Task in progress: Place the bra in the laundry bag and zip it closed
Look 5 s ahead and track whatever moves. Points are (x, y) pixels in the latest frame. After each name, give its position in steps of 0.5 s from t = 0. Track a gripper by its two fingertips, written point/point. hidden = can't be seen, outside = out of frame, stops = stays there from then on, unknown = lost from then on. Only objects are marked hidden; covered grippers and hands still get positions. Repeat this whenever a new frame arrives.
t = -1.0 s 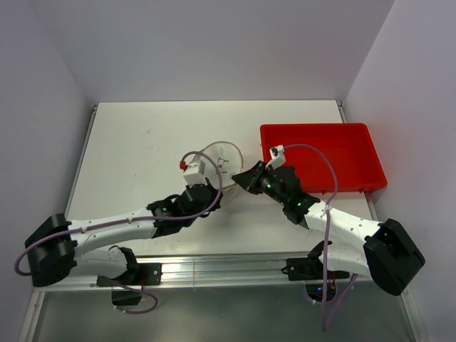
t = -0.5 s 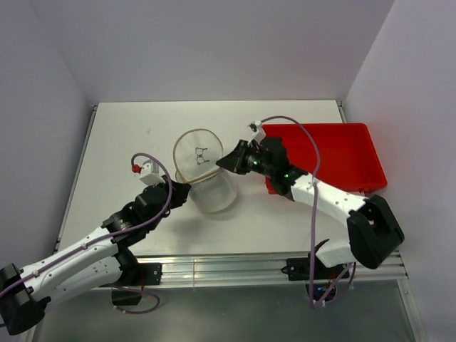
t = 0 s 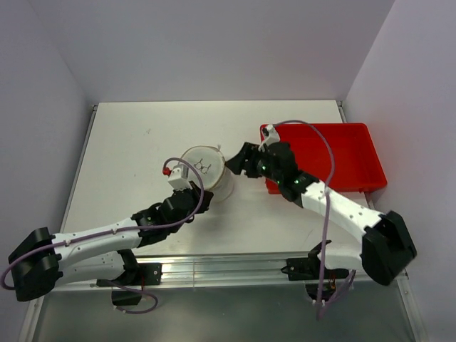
white mesh laundry bag: (207, 173) (212, 172) (207, 169) (191, 173) stops
robot's left gripper: (211, 192)/(211, 192) (219, 190)/(219, 190) (190, 186)/(190, 186) (193, 191)/(193, 191) (204, 190)/(204, 190) (193, 190)/(193, 190) (190, 191)/(190, 191) (205, 188)/(205, 188) (196, 190)/(196, 190) (192, 192)/(192, 192) (203, 189)/(203, 189)
robot's right gripper: (225, 163)/(239, 165) (221, 181)/(224, 182) (228, 163)/(228, 163) (218, 156)/(229, 158) (204, 180)/(213, 182) (215, 163)/(215, 163) (208, 157)/(221, 160) (203, 180)/(208, 182) (212, 169)/(212, 169) (208, 153)/(218, 155) (201, 178)/(205, 179)

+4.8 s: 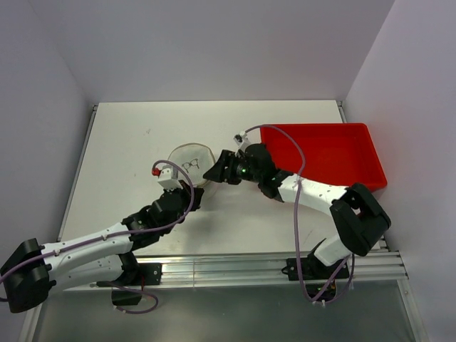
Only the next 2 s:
white mesh laundry bag: (192, 172) (194, 172) (193, 173) (199, 166) (199, 166)
robot's left gripper: (202, 189)/(202, 189) (199, 188)/(199, 188) (193, 188)/(194, 188) (159, 163)/(179, 159) (136, 182)/(160, 176)
robot's right gripper: (204, 175)/(215, 177) (203, 173)/(203, 173) (201, 174)/(201, 174) (209, 150)/(224, 153) (258, 158)/(276, 158)

